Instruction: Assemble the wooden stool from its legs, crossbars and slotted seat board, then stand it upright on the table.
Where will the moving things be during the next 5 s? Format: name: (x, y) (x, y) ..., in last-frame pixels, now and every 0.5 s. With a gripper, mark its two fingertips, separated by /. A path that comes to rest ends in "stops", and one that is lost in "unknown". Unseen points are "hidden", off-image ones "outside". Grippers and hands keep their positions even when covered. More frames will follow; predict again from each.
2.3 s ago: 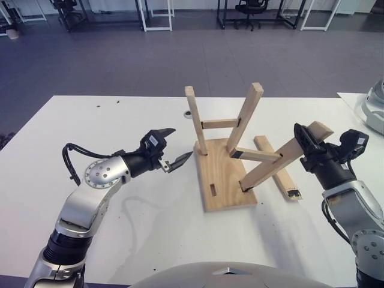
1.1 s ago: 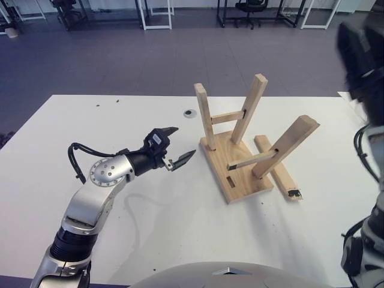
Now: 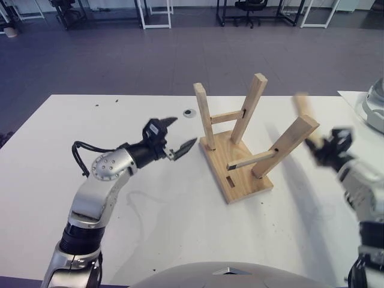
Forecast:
wooden stool body: (246, 152) (246, 151) (247, 151) (247, 151) (229, 151) (214, 150) (212, 149) (213, 148) (215, 146) (219, 144) (221, 143)
slotted wooden leg: (311, 128) (263, 74) (224, 31) (196, 73) (168, 125) (160, 142) (164, 143) (171, 141) (182, 134) (184, 138) (165, 171)
wooden crossbar: (253, 160) (253, 160) (253, 160) (253, 160) (227, 160) (205, 157) (201, 154) (202, 153) (206, 148) (194, 151) (150, 173)
left gripper: (178, 118)/(197, 138) (182, 53)/(203, 61) (185, 0)/(206, 0) (178, 43)/(192, 44) (156, 99)/(166, 97) (146, 120)/(156, 116) (156, 123)/(166, 119) (167, 129)/(184, 125) (180, 124)/(205, 122) (187, 113)/(217, 115) (179, 117)/(208, 122)
right gripper: (304, 139)/(316, 136) (265, 95)/(281, 78) (233, 60)/(253, 31) (264, 101)/(282, 80) (254, 162)/(267, 146) (232, 177)/(243, 160) (241, 148)/(257, 133) (227, 126)/(246, 111) (223, 110)/(245, 96) (234, 104)/(257, 91) (241, 97)/(264, 83)

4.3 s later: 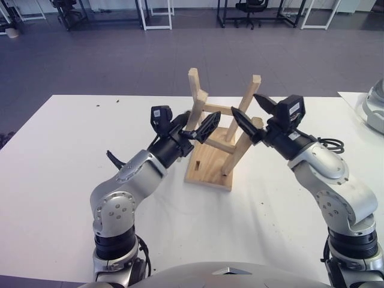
slotted wooden leg: (192, 124) (173, 158) (161, 178) (160, 178) (156, 167) (144, 138) (133, 109) (150, 123) (175, 140) (175, 138) (176, 137)
wooden crossbar: (212, 143) (168, 164) (140, 177) (139, 178) (136, 160) (131, 117) (126, 74) (158, 97) (196, 127) (197, 127) (200, 128)
left gripper: (190, 111)/(220, 112) (182, 115)/(211, 119) (165, 139)/(193, 145) (150, 177)/(173, 184) (146, 175)/(160, 178) (126, 146)/(132, 142) (106, 117)/(104, 107) (126, 116)/(128, 111) (155, 118)/(161, 121) (157, 115)/(163, 119) (160, 112)/(165, 117)
right gripper: (231, 107)/(254, 94) (239, 100)/(261, 86) (245, 97)/(268, 83) (248, 101)/(271, 86) (243, 101)/(265, 84) (235, 94)/(256, 73) (227, 87)/(247, 62) (234, 84)/(253, 60) (244, 76)/(266, 54) (244, 80)/(266, 58) (243, 83)/(265, 62)

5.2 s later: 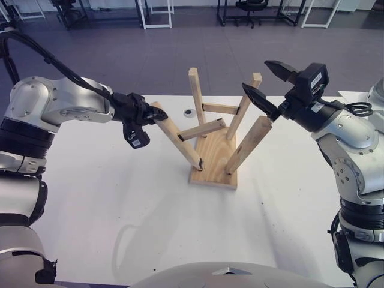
wooden stool body: (221, 143) (222, 143) (225, 144) (229, 144) (233, 145) (234, 145) (235, 145) (236, 145) (236, 146) (241, 145) (245, 145)
slotted wooden leg: (178, 136) (182, 138) (187, 139) (193, 138) (198, 138) (199, 139) (200, 140) (201, 140) (202, 140) (208, 142) (214, 144)
wooden crossbar: (202, 130) (210, 137) (217, 141) (223, 142) (228, 143) (231, 144) (233, 144) (234, 146) (235, 147) (241, 146) (246, 146)
left gripper: (162, 112)/(167, 117) (171, 117)/(176, 123) (180, 118)/(188, 126) (191, 116)/(200, 128) (197, 110)/(209, 122) (185, 88)/(202, 88) (174, 66)/(196, 54) (189, 64)/(210, 65) (210, 68)/(231, 86) (208, 65)/(230, 83) (191, 56)/(215, 69)
right gripper: (242, 83)/(264, 61) (239, 85)/(261, 63) (237, 85)/(259, 64) (236, 85)/(258, 64) (235, 84)/(257, 63) (238, 84)/(260, 63) (240, 83)/(263, 62) (251, 79)/(276, 62) (264, 74)/(291, 63) (270, 82)/(296, 71) (276, 95)/(302, 85)

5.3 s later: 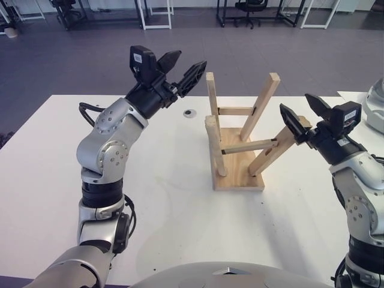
wooden stool body: (248, 145) (245, 141) (245, 141) (243, 141) (242, 140) (242, 139) (241, 139) stops
slotted wooden leg: (217, 146) (219, 143) (219, 143) (218, 143) (216, 141) (216, 141) (215, 141) (213, 139) (211, 139) stops
wooden crossbar: (250, 146) (251, 143) (251, 144) (249, 146) (246, 144) (244, 144) (244, 145) (241, 144) (239, 145) stops
left gripper: (181, 51)/(206, 61) (197, 65)/(222, 78) (203, 82)/(227, 95) (208, 84)/(232, 98) (189, 57)/(218, 69) (166, 47)/(199, 54) (179, 105)/(204, 112) (177, 113)/(201, 118) (178, 120)/(202, 125) (190, 108)/(213, 116) (208, 84)/(232, 96)
right gripper: (280, 104)/(305, 94) (266, 109)/(288, 101) (242, 130)/(260, 128) (242, 131)/(256, 133) (266, 101)/(283, 100) (302, 67)/(324, 64) (299, 94)/(321, 94) (290, 114)/(311, 110) (278, 129)/(299, 122) (271, 118)/(291, 111) (264, 95)/(282, 90)

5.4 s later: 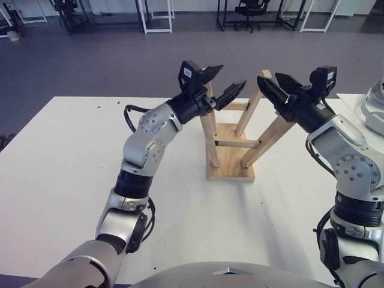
wooden stool body: (238, 139) (238, 138) (238, 138) (238, 137) (235, 137) (227, 146) (218, 158) (215, 159) (213, 156) (211, 153) (210, 165)
slotted wooden leg: (210, 137) (210, 137) (210, 137) (209, 136) (206, 135) (192, 136) (175, 138) (175, 148) (178, 161) (172, 148) (175, 136)
wooden crossbar: (238, 143) (238, 143) (238, 143) (237, 143) (233, 142) (213, 149) (188, 157) (182, 151) (181, 141) (180, 139) (184, 151)
left gripper: (223, 65)/(247, 81) (201, 84)/(224, 94) (179, 103)/(201, 106) (162, 117)/(184, 115) (168, 108)/(193, 110) (153, 126)/(175, 133) (134, 149)/(150, 164) (138, 160)/(153, 176) (149, 169)/(164, 184) (149, 168)/(164, 185) (143, 160)/(154, 184)
right gripper: (257, 76)/(275, 73) (272, 86)/(289, 86) (286, 95)/(304, 99) (295, 106)/(313, 110) (284, 117)/(302, 116) (291, 77)/(316, 70) (303, 24)/(336, 12) (282, 89)/(306, 75) (254, 184)/(265, 170) (256, 185)/(266, 170) (267, 185)/(275, 166)

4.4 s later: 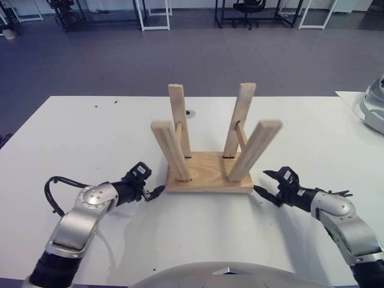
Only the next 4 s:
wooden stool body: (211, 150) (212, 164) (202, 169) (202, 168) (204, 169) (206, 171) (208, 173) (203, 171) (195, 168)
slotted wooden leg: (171, 151) (176, 136) (169, 137) (168, 136) (165, 142) (163, 150) (161, 158) (162, 160) (165, 160)
wooden crossbar: (178, 136) (185, 150) (181, 153) (180, 152) (174, 158) (167, 165) (160, 173) (158, 175) (157, 175)
left gripper: (149, 171)/(165, 186) (145, 156)/(158, 179) (134, 178)/(139, 203) (154, 175)/(157, 192) (155, 164)/(159, 171) (151, 151)/(157, 148) (147, 138)/(155, 125) (128, 127)/(143, 120) (105, 118)/(129, 120)
right gripper: (253, 186)/(263, 172) (268, 181)/(277, 163) (263, 202)/(268, 179) (242, 197)/(246, 181) (253, 187)/(254, 179) (272, 176)/(269, 177) (291, 164)/(284, 175) (302, 151)/(311, 160) (312, 138)/(340, 142)

